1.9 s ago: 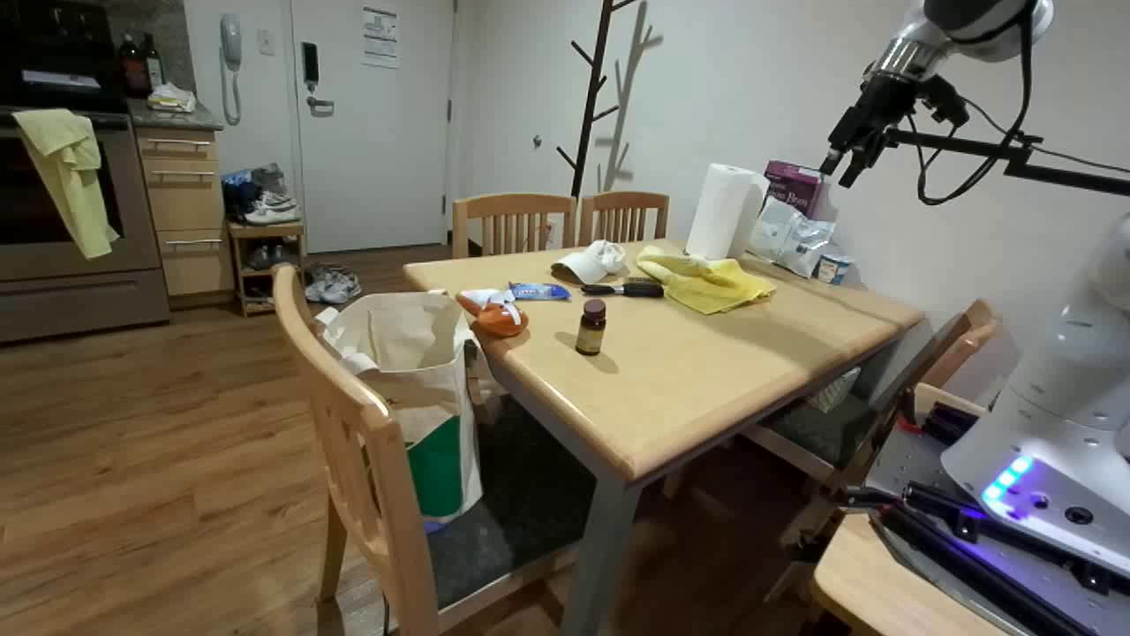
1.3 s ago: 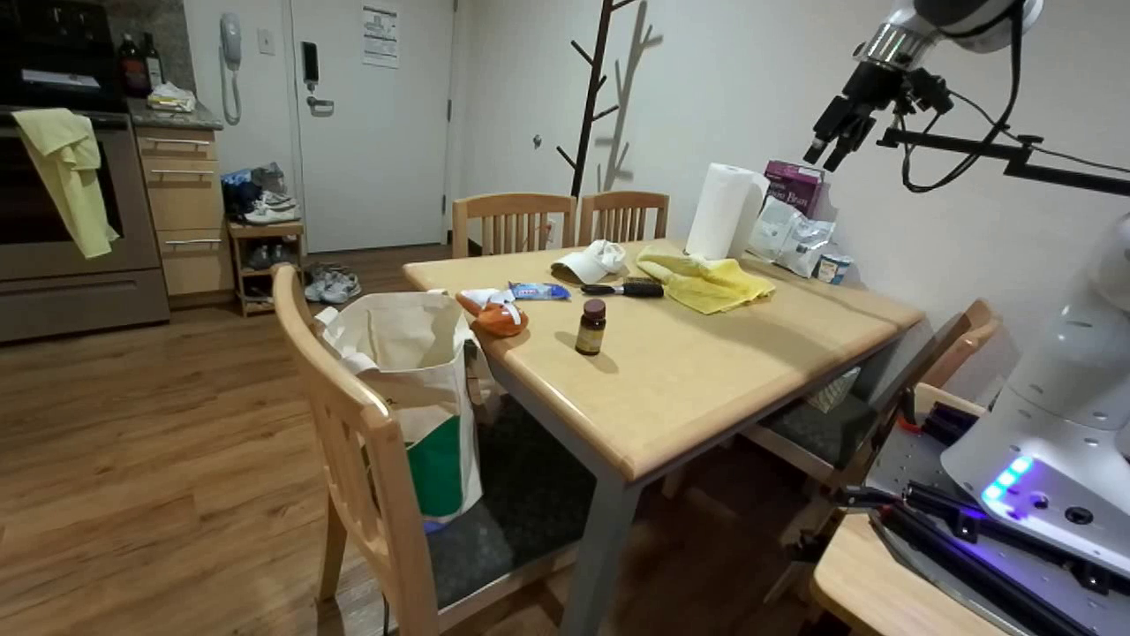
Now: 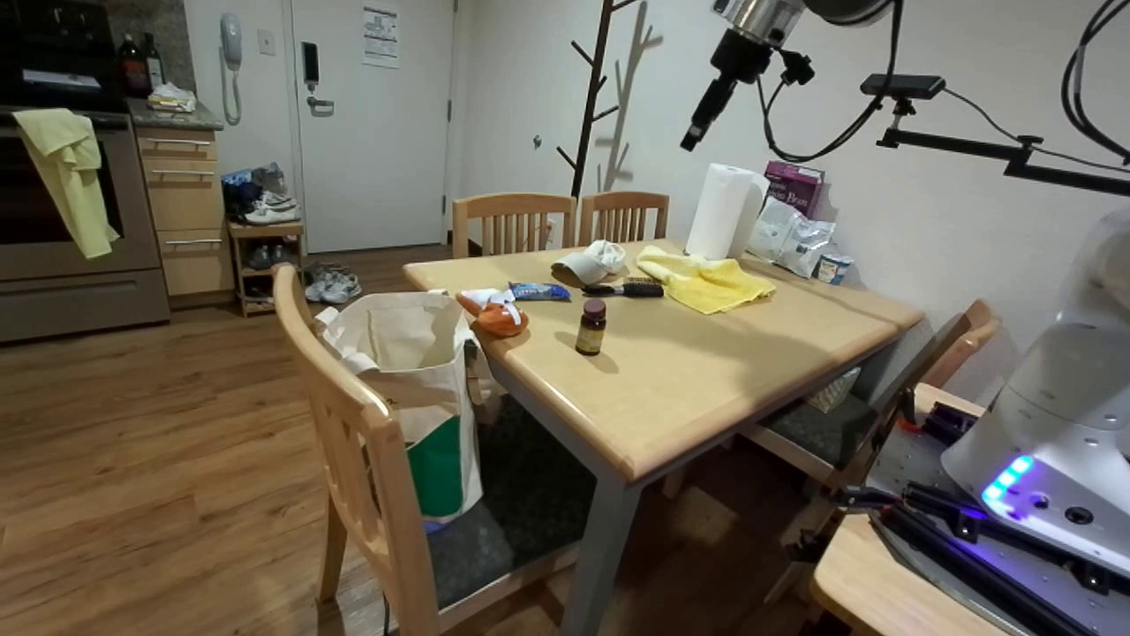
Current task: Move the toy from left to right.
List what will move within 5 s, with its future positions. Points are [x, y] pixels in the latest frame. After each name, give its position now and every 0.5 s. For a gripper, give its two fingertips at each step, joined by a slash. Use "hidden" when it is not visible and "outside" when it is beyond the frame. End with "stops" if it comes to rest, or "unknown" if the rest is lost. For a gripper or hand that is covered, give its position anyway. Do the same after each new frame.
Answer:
gripper: [692, 140]/[683, 149] [595, 188]/[591, 207] [569, 216]/[564, 236] [538, 284]/[517, 303] [506, 318]/[481, 339] [539, 238]/[511, 251] [585, 171]/[561, 174] [576, 162]/[563, 163] [573, 166]/[558, 167] [553, 218]/[530, 222] [556, 234]/[529, 240]

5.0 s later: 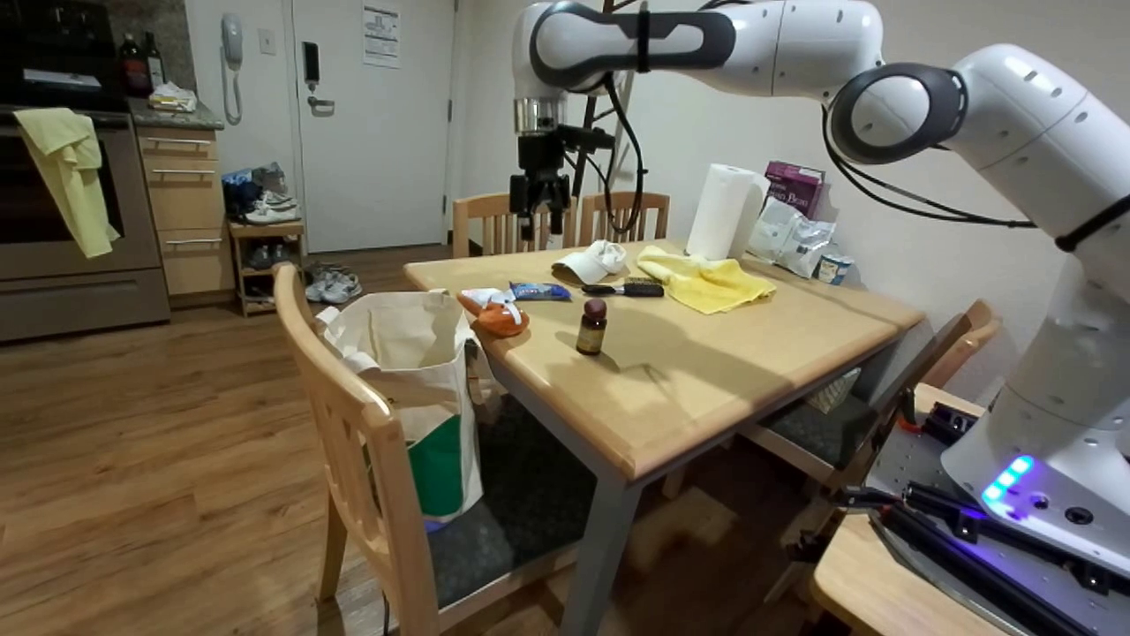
orange and white toy: [494, 313] [494, 313] [494, 313] [496, 313] [501, 311] [496, 288] [519, 258] [541, 243] [573, 244] [603, 250] [629, 259]
dark red bottle cap: [595, 306] [595, 306] [595, 306] [589, 314] [568, 348] stops
gripper: [556, 234]/[529, 240] [549, 236]/[519, 240] [515, 264]/[477, 267] [513, 305]/[474, 316] [515, 316]/[490, 324] [502, 308]/[494, 310] [527, 261]/[524, 263] [551, 251]/[549, 252] [575, 255]/[575, 256] [611, 255]/[611, 255] [646, 267]/[647, 266]

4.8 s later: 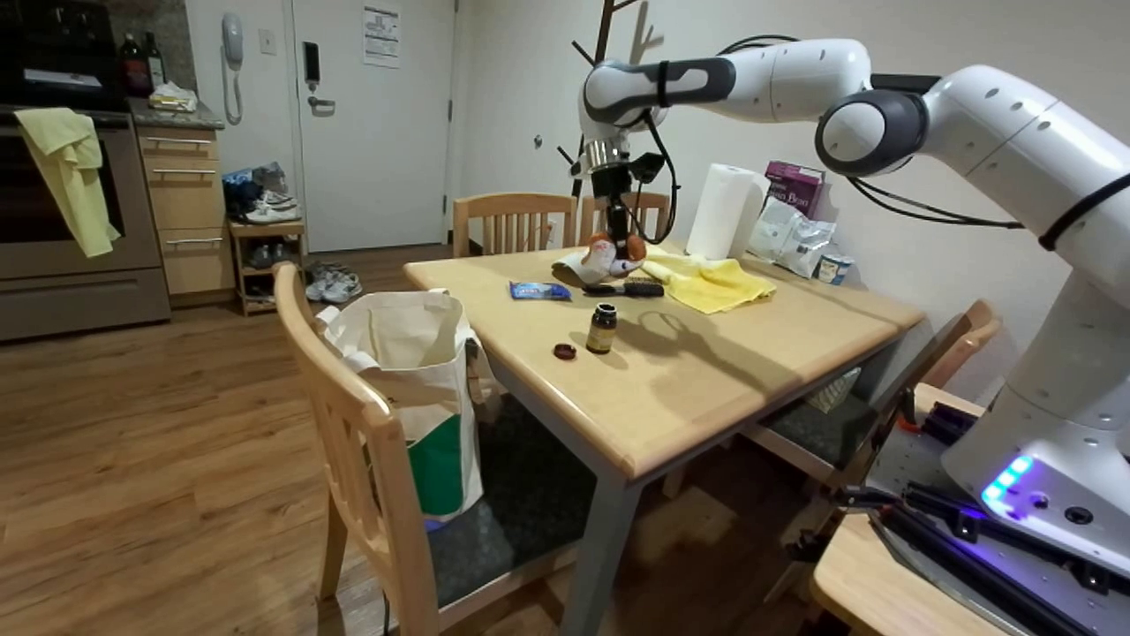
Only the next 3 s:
orange and white toy: [616, 254] [648, 266] [681, 278] [735, 292] [753, 302] [745, 311] [733, 319]
gripper: [622, 260]/[623, 259] [680, 280]/[681, 278] [688, 284]/[690, 282] [753, 296]/[753, 294] [767, 310]/[767, 303] [739, 304]/[739, 289] [713, 290]/[710, 275]

